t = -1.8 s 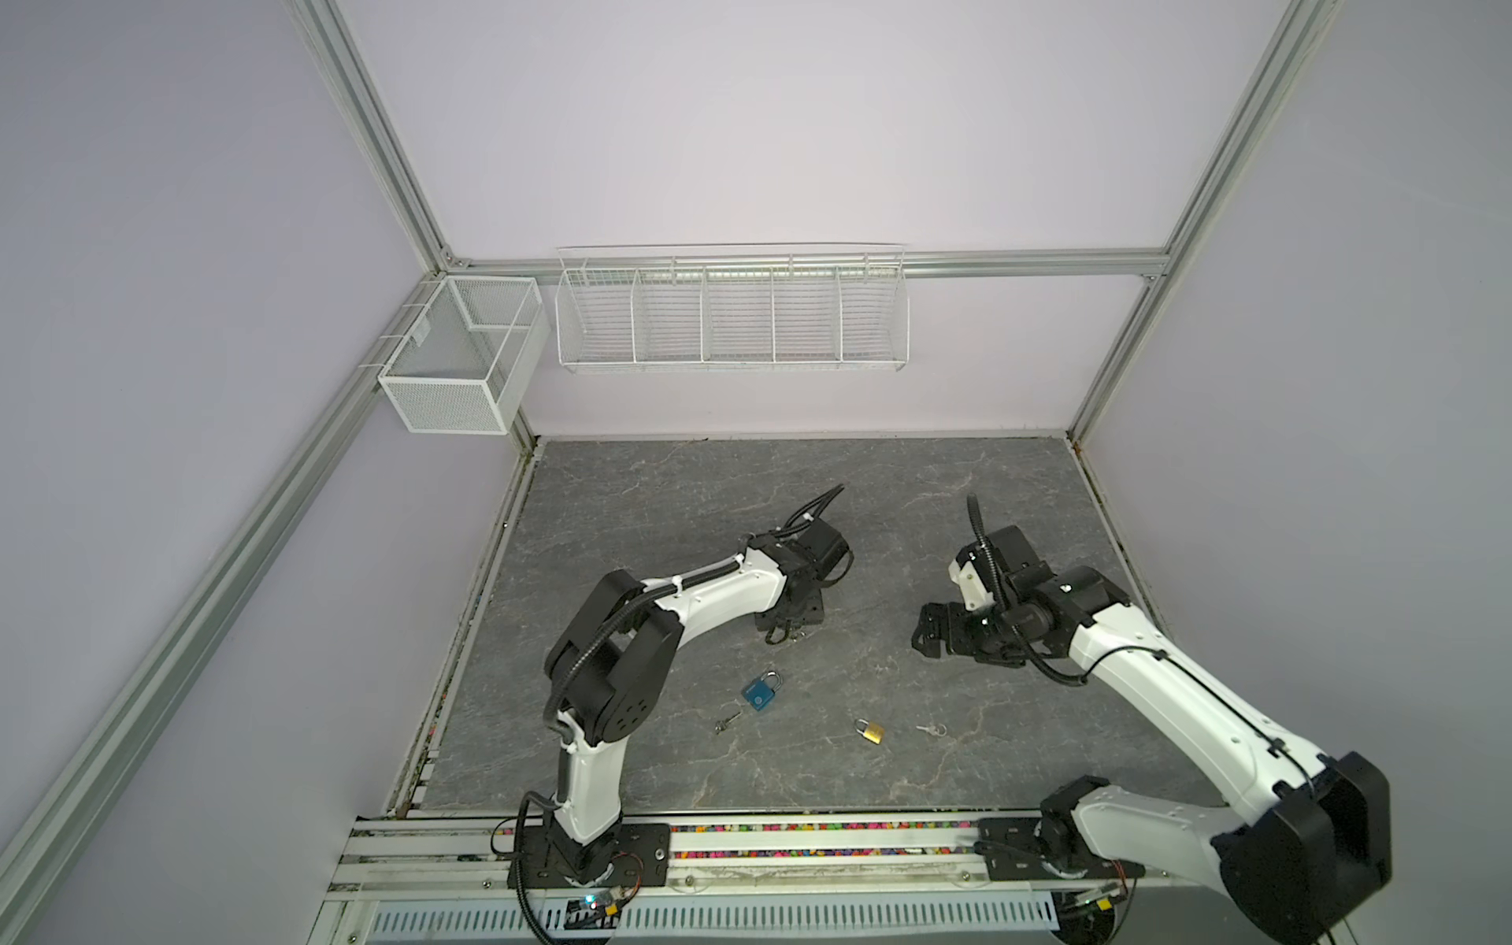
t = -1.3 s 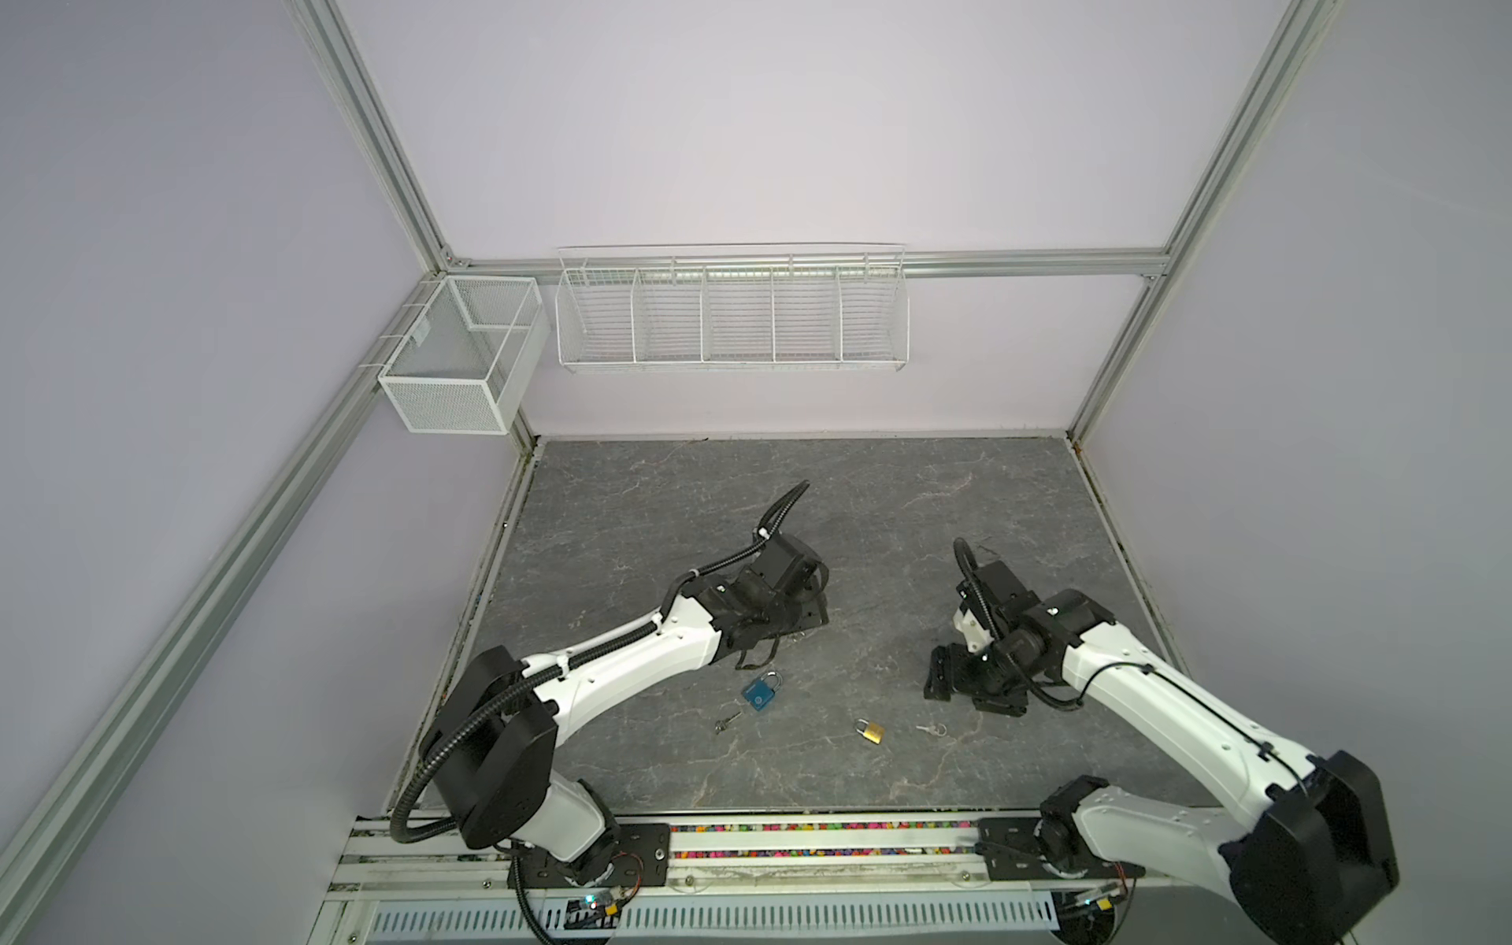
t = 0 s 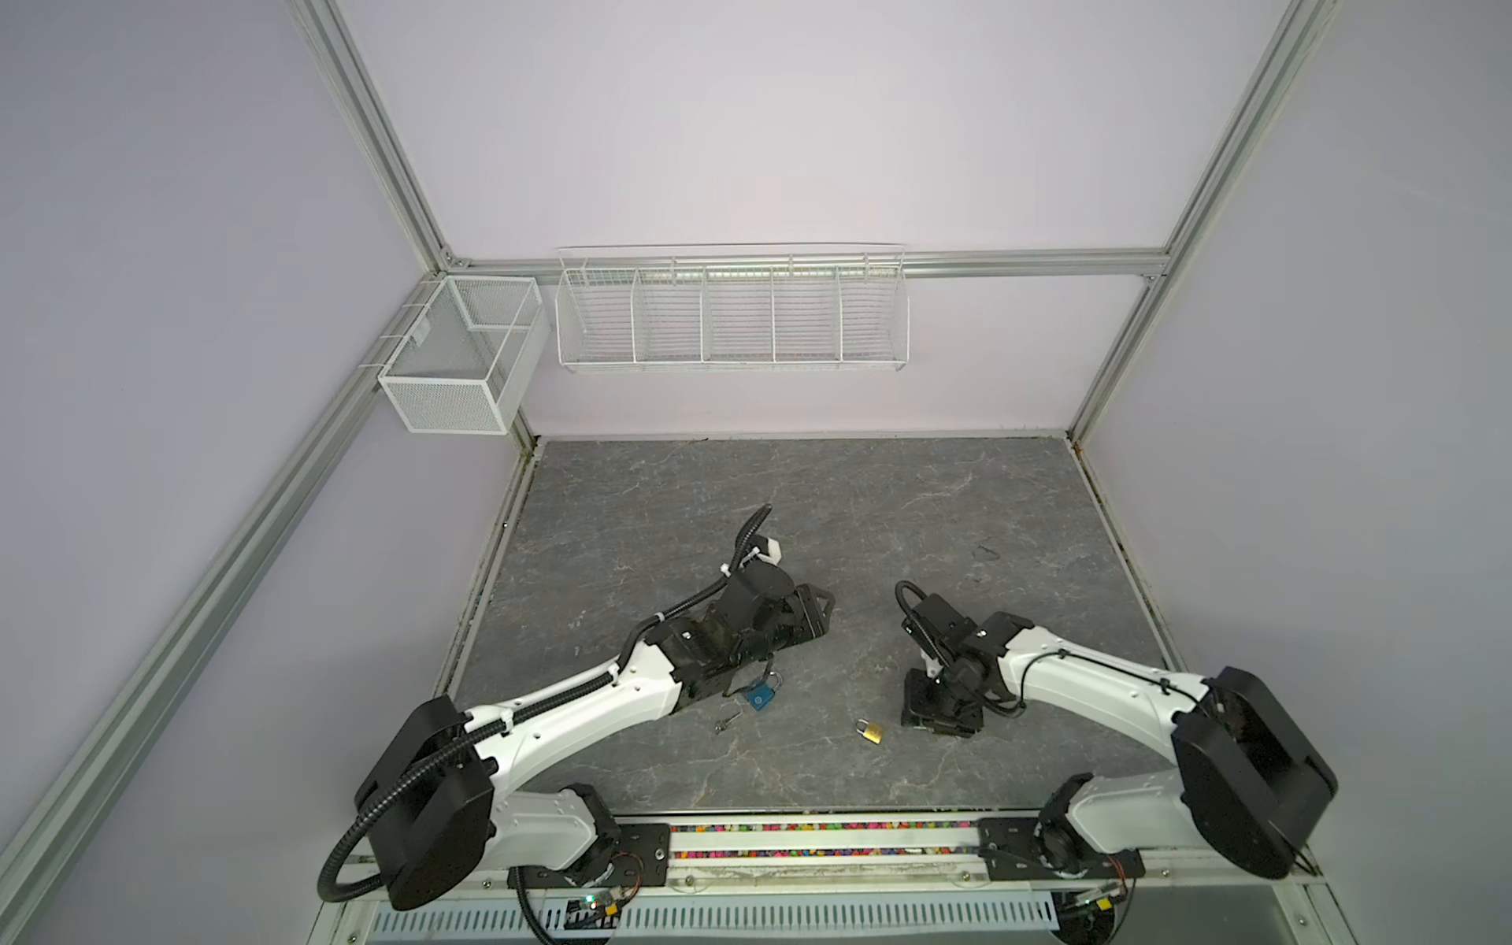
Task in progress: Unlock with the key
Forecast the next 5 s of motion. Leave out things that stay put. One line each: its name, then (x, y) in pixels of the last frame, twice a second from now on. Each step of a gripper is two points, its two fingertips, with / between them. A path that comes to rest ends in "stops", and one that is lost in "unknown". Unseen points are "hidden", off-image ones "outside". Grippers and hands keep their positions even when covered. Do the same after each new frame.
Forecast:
small silver key: hidden (929, 728) (925, 728) (924, 728) (924, 728) (923, 728) (920, 729) (920, 729) (917, 712) (907, 682) (897, 641)
robot's left gripper: (802, 610)/(832, 600) (800, 605)/(831, 595) (805, 599)/(835, 591) (793, 598)/(824, 592) (774, 601)/(805, 595) (774, 603)/(804, 596) (773, 603)/(804, 597) (773, 605)/(803, 597) (771, 600)/(800, 590) (776, 602)/(795, 580) (818, 620)/(833, 592)
robot's right gripper: (900, 715)/(929, 722) (906, 710)/(940, 718) (917, 704)/(941, 721) (927, 708)/(945, 725) (920, 709)/(933, 721) (921, 712)/(931, 721) (922, 713)/(926, 716) (926, 714)/(927, 715) (928, 700)/(929, 701) (920, 664)/(921, 665) (907, 628)/(908, 630)

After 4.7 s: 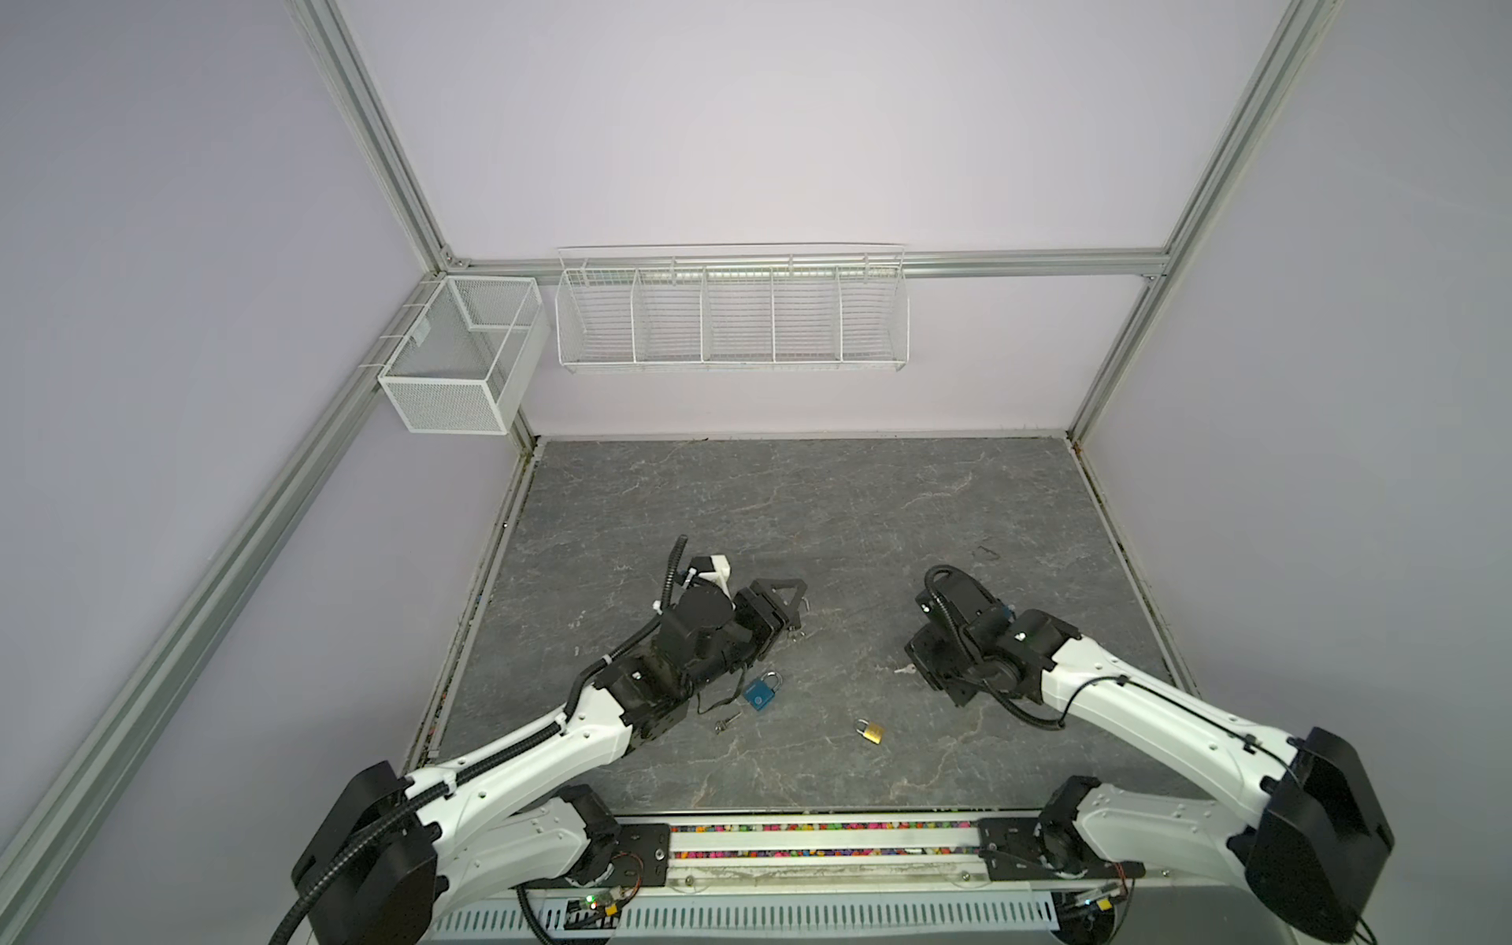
small silver key: (903, 669) (893, 623) (895, 603) (897, 595) (895, 593) (887, 584) (877, 565) (887, 558) (901, 558) (915, 558) (924, 558)
robot's left gripper: (786, 611)/(803, 586) (841, 611)/(855, 585) (874, 604)/(887, 586) (885, 601)/(892, 590) (888, 597)/(889, 594) (881, 595)/(883, 593) (870, 547)/(872, 547) (886, 555)/(888, 556) (917, 558)/(919, 558) (930, 553)/(931, 554) (930, 553)/(931, 554)
robot's right gripper: (917, 656)/(918, 657) (905, 609)/(905, 610) (909, 595)/(909, 597) (905, 590)/(906, 591) (905, 587)/(906, 588) (905, 581)/(908, 590) (916, 551)/(934, 572) (935, 578)/(945, 574) (935, 572)/(935, 562) stops

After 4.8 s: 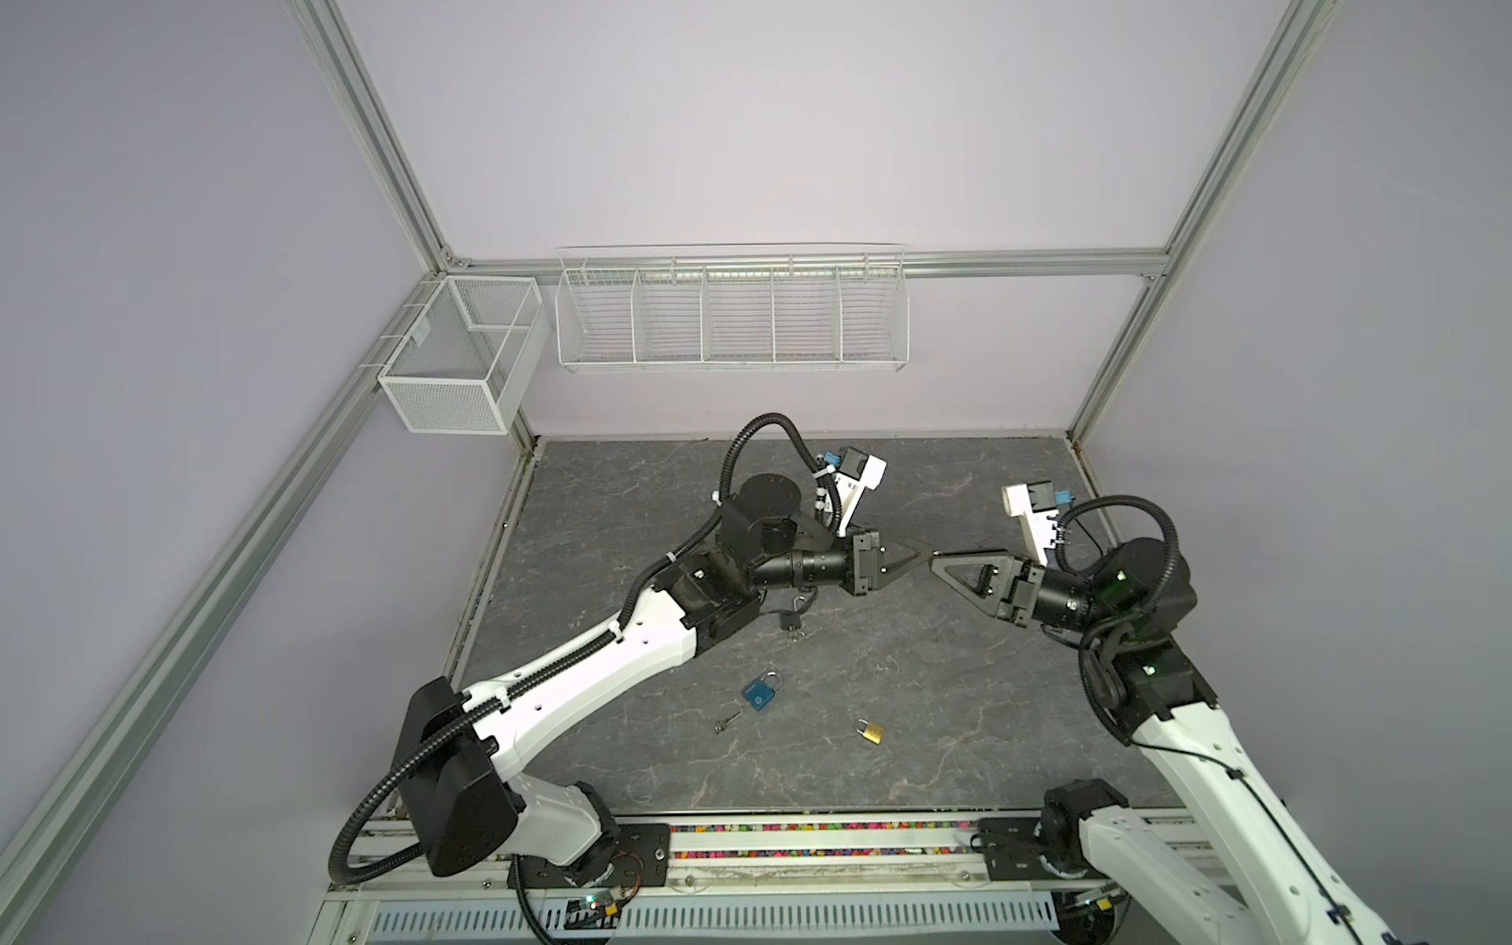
small silver key: (924, 558) (924, 559) (927, 561) (940, 559) (954, 573) (959, 615) (966, 643) stops
robot's left gripper: (930, 553)/(931, 554) (929, 553)/(931, 553) (928, 553)/(930, 553) (908, 538)/(933, 545) (860, 557)/(893, 552) (862, 675)/(901, 663) (862, 753)/(902, 738) (866, 739)/(902, 723) (855, 737)/(889, 724) (866, 724)/(899, 713) (866, 724)/(898, 717)
robot's right gripper: (934, 570)/(932, 564) (934, 566)/(933, 563) (934, 563)/(934, 562) (942, 561)/(942, 560) (971, 572)/(971, 572) (969, 617)/(970, 617) (971, 649)/(973, 649) stops

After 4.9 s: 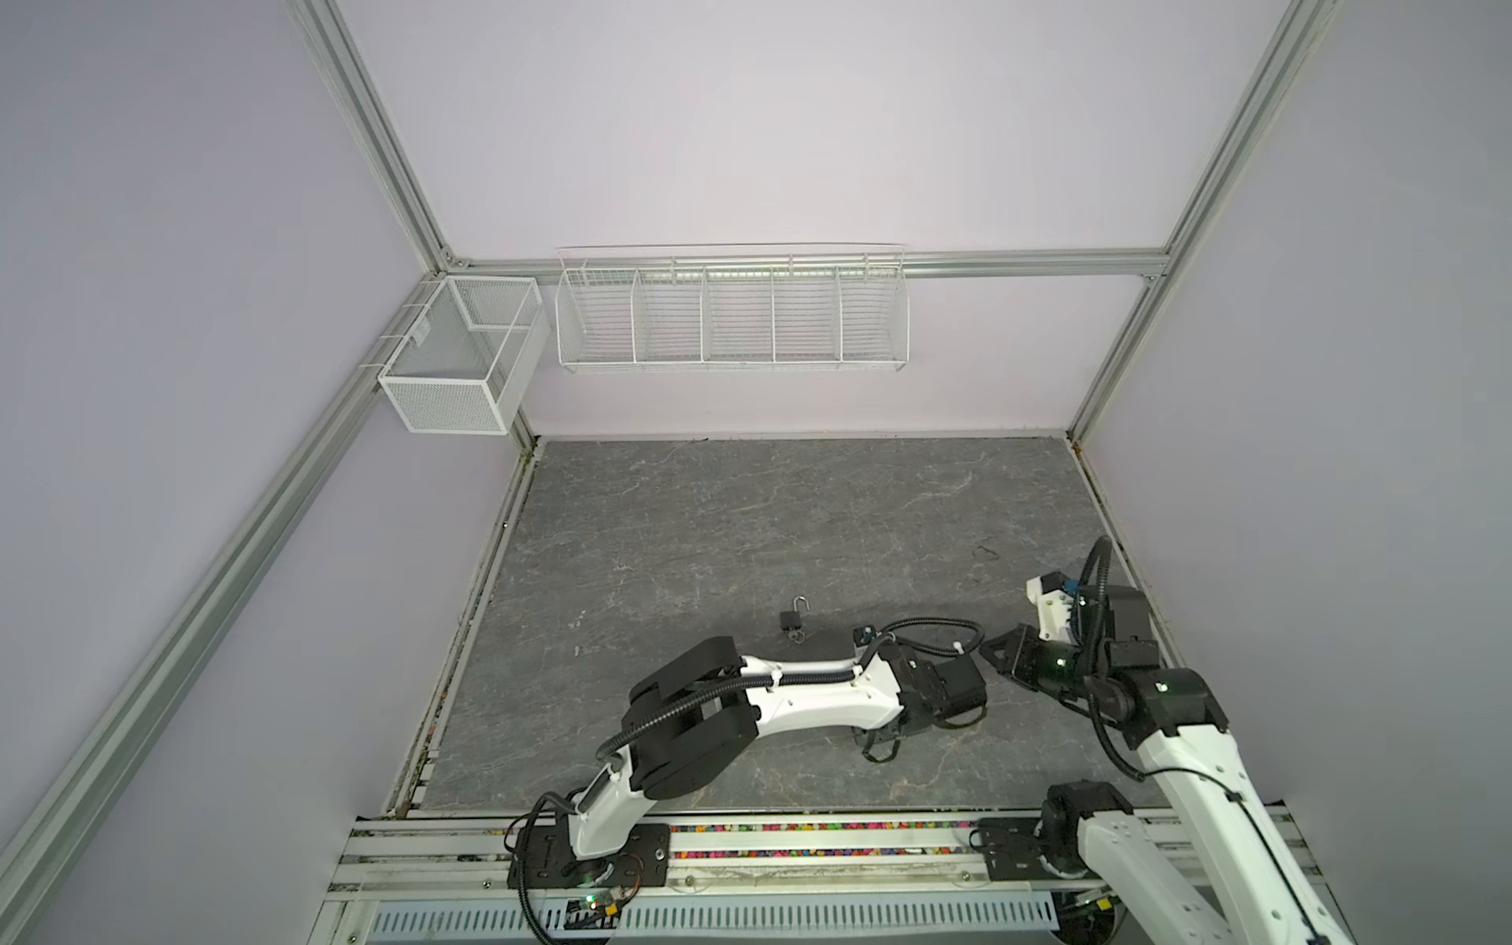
small silver key: (978, 643) (978, 643) (978, 643) (978, 643) (975, 643) (949, 638) (906, 634) (876, 620) (867, 611) stops
robot's left gripper: (864, 723)/(896, 715) (868, 731)/(896, 725) (869, 732)/(892, 727) (869, 732)/(887, 729) (869, 728)/(884, 725) (843, 667)/(856, 659) (823, 619)/(832, 608) (836, 608)/(843, 596) (845, 609)/(851, 597) stops
robot's right gripper: (983, 646)/(984, 646) (983, 645)/(984, 646) (983, 645)/(984, 646) (984, 645)/(985, 646) (982, 645)/(983, 646) (960, 638)/(961, 639) (916, 635)/(917, 634) (884, 622)/(886, 622) (879, 613)/(880, 613) stops

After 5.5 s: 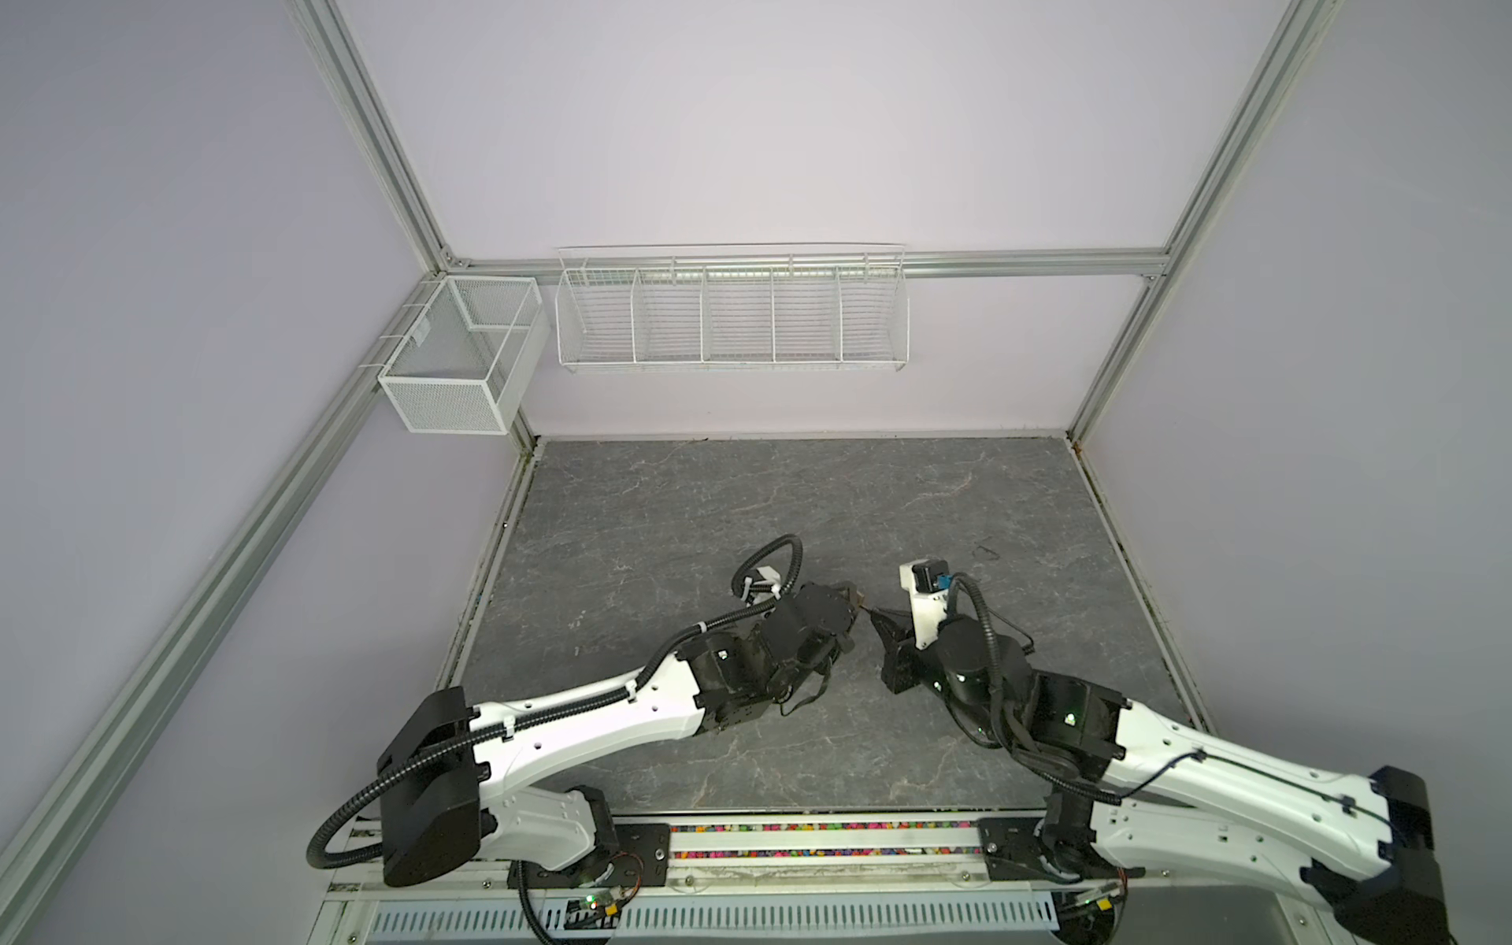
small silver key: (862, 607) (862, 610) (872, 600) (867, 598) (869, 594) (871, 587) (870, 578) (874, 574) (882, 570) stops
small brass padlock: (853, 598) (860, 591) (858, 591) (858, 588) (858, 586) (861, 582) (864, 573) (869, 568) stops
robot's left gripper: (847, 602)/(852, 589) (852, 595)/(857, 582) (851, 595)/(856, 582) (850, 594)/(855, 581) (850, 592)/(855, 578) (855, 587)/(860, 574) (858, 584)/(863, 570) (864, 574)/(870, 561) stops
robot's right gripper: (876, 612)/(877, 611) (875, 613)/(876, 612) (886, 606)/(887, 605) (881, 602)/(882, 601) (882, 600)/(883, 600) (885, 591)/(886, 591) (882, 586)/(883, 586) (884, 576)/(886, 576) (890, 575)/(891, 575) stops

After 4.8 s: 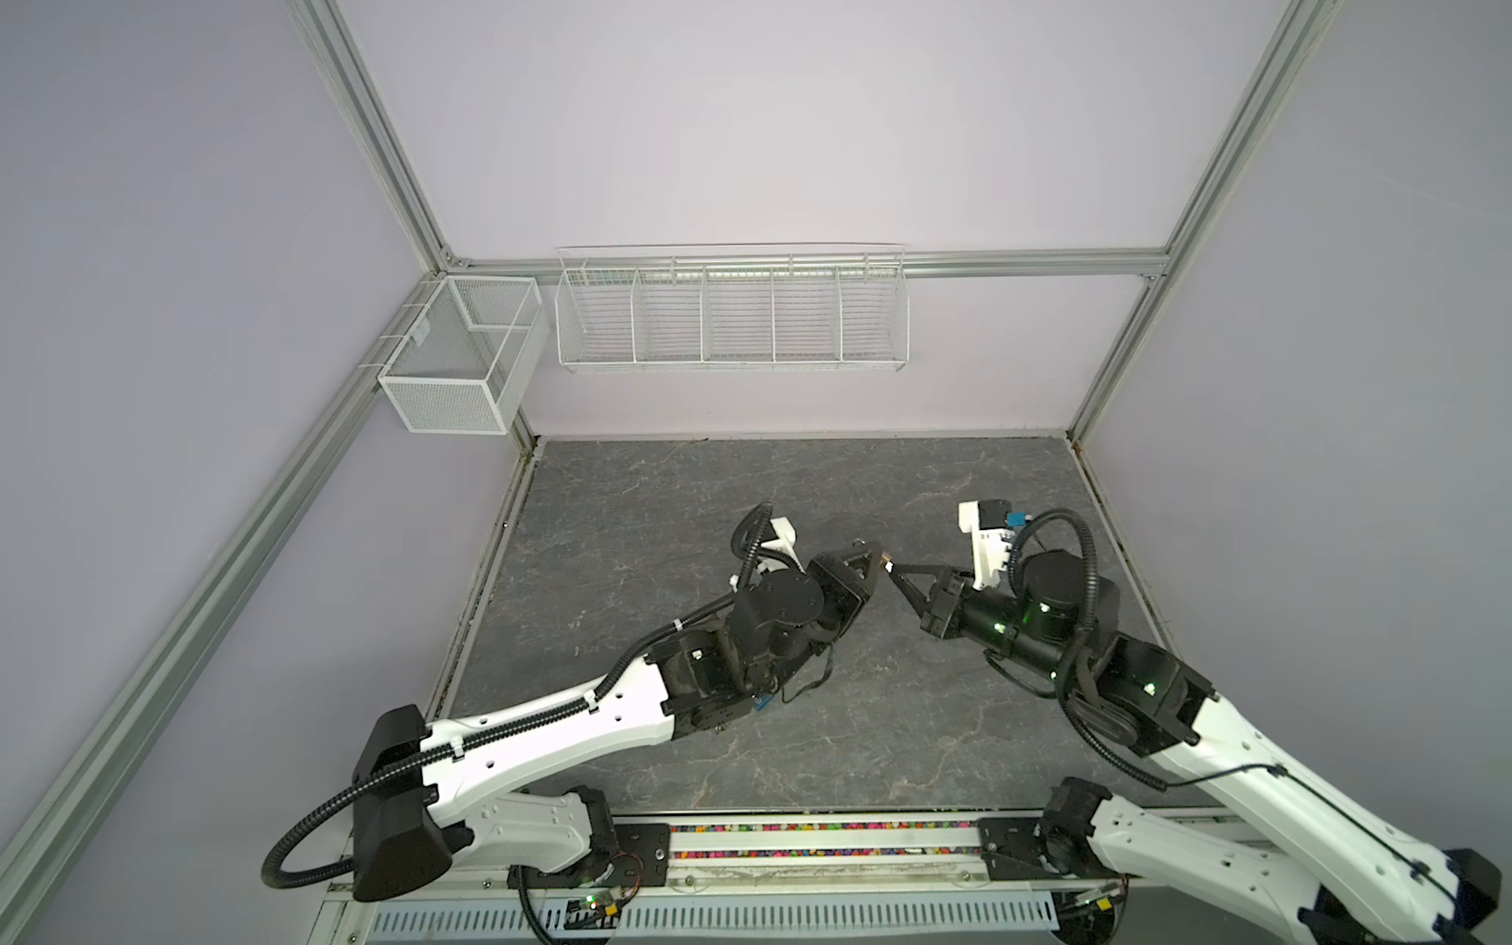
small silver key: (891, 567) (886, 574) hidden hidden (886, 621) stops
small brass padlock: (881, 560) (874, 574) hidden hidden (874, 628) stops
robot's left gripper: (873, 563)/(879, 552) (863, 573)/(872, 564) (821, 583)/(833, 577) (839, 609)/(854, 615) (868, 615)/(883, 623) stops
robot's right gripper: (896, 570)/(897, 570) (895, 565)/(905, 562) (922, 572)/(961, 561) (904, 593)/(965, 580) (873, 596)/(932, 583) (871, 591)/(931, 579) (878, 584)/(940, 571) (881, 588)/(942, 572) (890, 589)/(951, 572) (896, 594)/(957, 577) (932, 597)/(992, 585)

